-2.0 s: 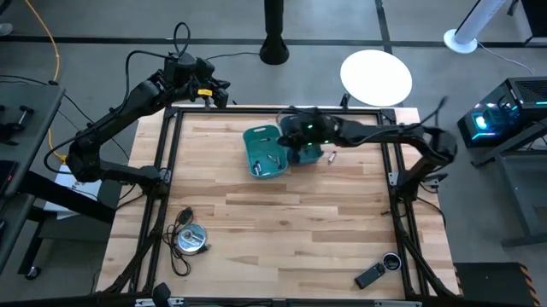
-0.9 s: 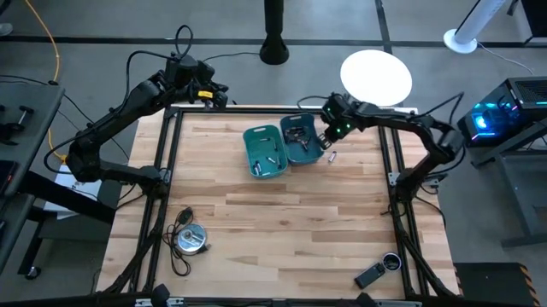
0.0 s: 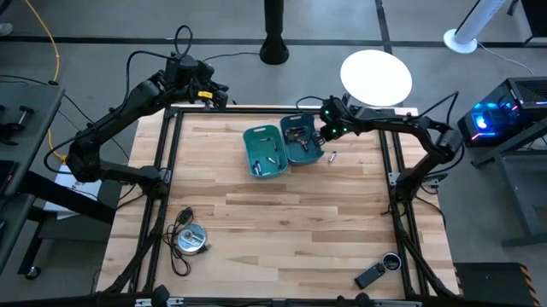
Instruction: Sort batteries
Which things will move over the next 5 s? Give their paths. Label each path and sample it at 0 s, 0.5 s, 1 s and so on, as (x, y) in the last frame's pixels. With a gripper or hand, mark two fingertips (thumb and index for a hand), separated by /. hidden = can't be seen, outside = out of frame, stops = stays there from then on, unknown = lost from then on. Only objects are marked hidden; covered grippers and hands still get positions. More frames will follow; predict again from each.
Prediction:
green plastic bin: (265, 151) (260, 152) (253, 153) stops
blue plastic bin: (302, 139) (296, 139) (290, 140) stops
silver battery: hidden (317, 149) (317, 149) (316, 149) (315, 150) (314, 150) (296, 153) (275, 157) (257, 160) (258, 159) (261, 154)
robot's right gripper: (321, 136)/(321, 136) (314, 142)/(314, 142) (312, 140)/(312, 140) (312, 143)/(319, 142) (314, 149)/(322, 148) (323, 148)/(323, 148) (290, 130)/(290, 130) (264, 150)/(265, 149) (271, 147)/(276, 142) (333, 156)/(344, 156) (328, 156)/(337, 158)

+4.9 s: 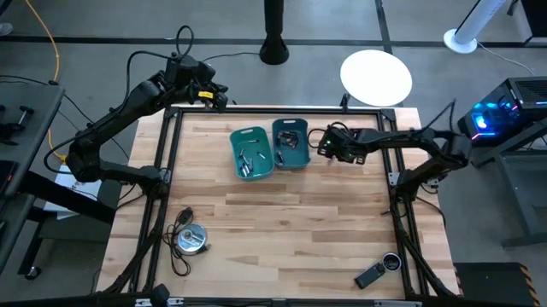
silver battery: hidden hidden hidden (259, 156) (258, 151) (258, 146) stops
robot's right gripper: (329, 155)/(338, 157) (334, 154)/(335, 154) (287, 132)/(288, 132) (260, 149)/(263, 147) (312, 168)/(316, 162) (371, 212)/(376, 206) (384, 218)/(387, 213) (385, 217)/(387, 212) (387, 213)/(389, 208) (390, 214)/(390, 214) (389, 219)/(389, 219)

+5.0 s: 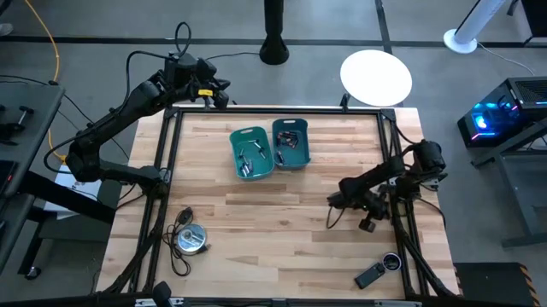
black handheld camera: (378, 270) (378, 270) (378, 270) (378, 270) (378, 270) (378, 270) (378, 270) (378, 270) (360, 271) (347, 268) (347, 268)
robot's right gripper: (389, 219)/(389, 219) (396, 223)/(396, 223) (370, 216)/(370, 216) (390, 211)/(390, 211) (375, 222)/(375, 222) (375, 241)/(375, 241) (389, 276)/(389, 276) (412, 272)/(412, 272) (383, 263)/(383, 263) (386, 247)/(386, 247) (387, 254)/(389, 252)

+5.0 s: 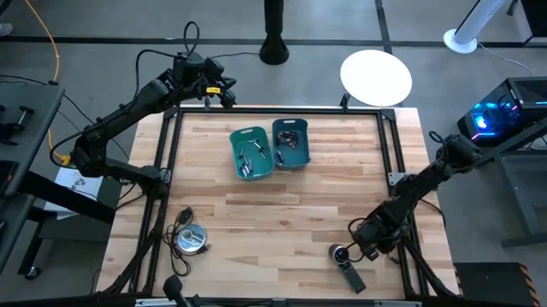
black and copper battery: (394, 259) (394, 259) (394, 259) (389, 259) hidden hidden hidden (289, 143) stops
robot's left gripper: (235, 81)/(235, 81) (235, 81)/(235, 81) (235, 81)/(235, 81) (235, 82)/(235, 82) (235, 80)/(235, 80) (228, 92)/(228, 92) (231, 127)/(231, 127) (218, 139)/(218, 139) (216, 155)/(216, 155) stops
robot's right gripper: (387, 254)/(389, 252) (391, 264)/(397, 256) (394, 260)/(397, 257) (393, 261)/(393, 261) (349, 216)/(349, 216) (298, 144)/(298, 144) (294, 141)/(299, 137) (322, 142)/(323, 139) (335, 141)/(335, 141) (327, 172)/(327, 172) (316, 174)/(316, 174)

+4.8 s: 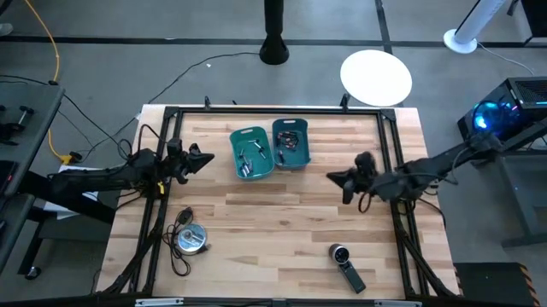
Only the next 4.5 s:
human hand: outside outside outside outside outside outside outside (1, 238)/(7, 242) (1, 232)/(9, 235) (2, 226)/(10, 227)
robot's left gripper: (214, 157)/(214, 157) (215, 157)/(215, 157) (208, 157)/(208, 157) (208, 160)/(208, 160) (210, 161)/(210, 161) (211, 179)/(211, 179) (214, 183)/(214, 183) stops
robot's right gripper: (328, 174)/(328, 174) (322, 170)/(322, 170) (337, 185)/(337, 185) (346, 166)/(346, 166) stops

